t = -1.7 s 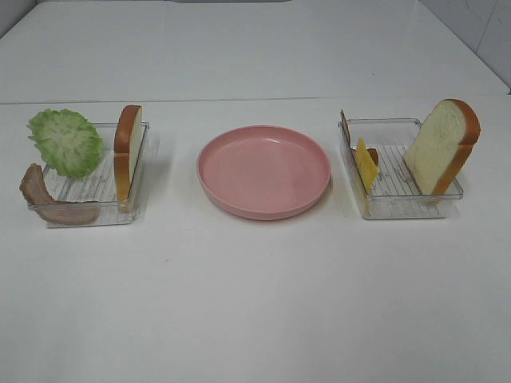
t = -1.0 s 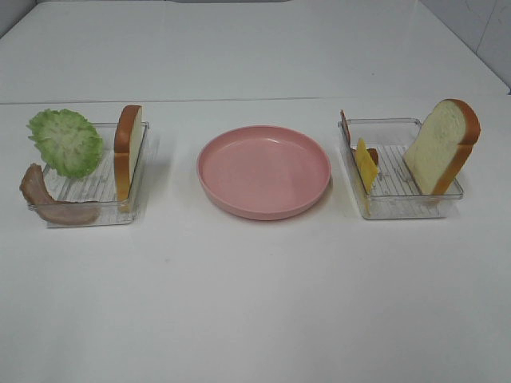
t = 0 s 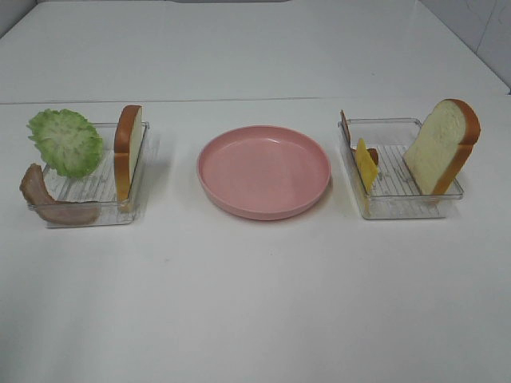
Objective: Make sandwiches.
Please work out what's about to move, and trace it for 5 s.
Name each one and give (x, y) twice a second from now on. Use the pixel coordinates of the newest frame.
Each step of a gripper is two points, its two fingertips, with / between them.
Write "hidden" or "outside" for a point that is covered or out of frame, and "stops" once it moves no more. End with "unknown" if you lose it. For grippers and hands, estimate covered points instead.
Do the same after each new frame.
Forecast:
bread slice: (128, 154) (128, 154) (128, 154) (128, 154) (128, 154) (125, 151) (128, 138) (186, 91) (245, 89) (278, 135) (277, 153)
left gripper: outside (0, 18)/(52, 12) (22, 56)/(93, 52) (62, 107)/(142, 102) (98, 139)/(168, 133) (105, 135)/(154, 133) (115, 111)/(139, 115) (170, 67)/(192, 66) (228, 70)/(248, 64) (261, 119)/(279, 114) (262, 136)/(279, 132)

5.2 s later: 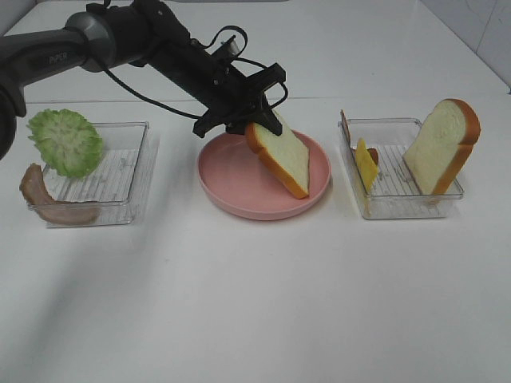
bread slice: (279, 155) (275, 162) (263, 170) stops
left gripper: (263, 139)/(280, 134) (246, 150)/(285, 137) (214, 153)/(271, 133) (165, 69)/(230, 57) (110, 29)/(173, 21) (47, 55)/(96, 43) (0, 88)/(47, 73) (7, 129)/(70, 112) (20, 141)/(79, 124) (37, 136)/(62, 129) (44, 123)/(50, 120)

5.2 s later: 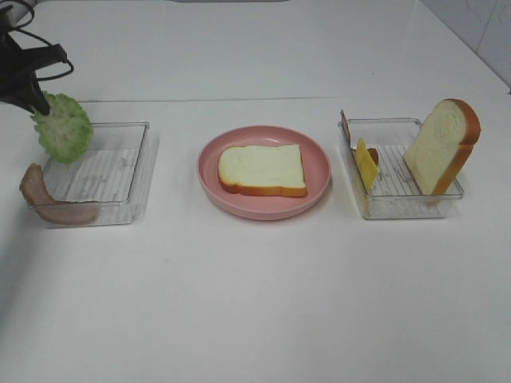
green lettuce leaf: (63, 128) (113, 72) (230, 73) (296, 122) (301, 147) (272, 154) (260, 165) stops
left gripper: (42, 115)/(48, 113) (100, 58)/(107, 55) (218, 59)/(225, 55) (290, 108)/(295, 104) (294, 132)/(299, 128) (253, 138)/(266, 134) (220, 141)/(264, 134) (180, 109)/(248, 101) (99, 97)/(177, 96) (0, 99)/(83, 106) (0, 130)/(68, 133)

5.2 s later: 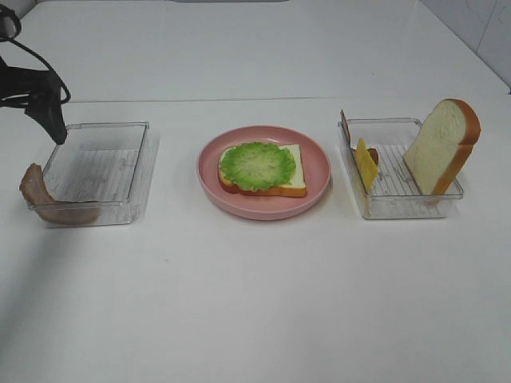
bacon strip: (54, 203) (54, 203) (54, 203) (56, 203) (56, 185) (91, 116) (197, 79) (273, 115) (291, 136) (276, 152) (266, 160)
left gripper: (0, 142)/(61, 144) (2, 180)/(75, 174) (18, 187)/(62, 183) (27, 184)/(50, 183) (39, 162)/(46, 163) (85, 89)/(93, 89) (188, 49)/(196, 47) (265, 85)/(273, 82) (278, 111)/(285, 107) (249, 135)/(259, 132) (219, 148)/(265, 132)

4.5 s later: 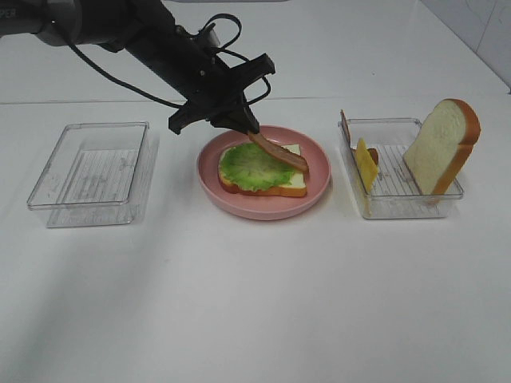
bacon strip: (277, 152) (267, 159) (262, 163) stops
left gripper: (252, 134)/(259, 132) (221, 147)/(265, 132) (188, 129)/(253, 118) (116, 84)/(192, 85) outside outside outside outside outside outside outside

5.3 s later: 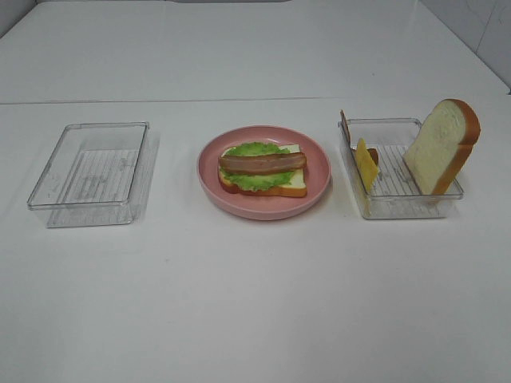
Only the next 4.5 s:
right gripper: outside outside outside outside outside (456, 144)/(500, 140) (409, 84)/(475, 78) (362, 77)/(426, 69) (329, 105)/(385, 100) (318, 127)/(368, 123)

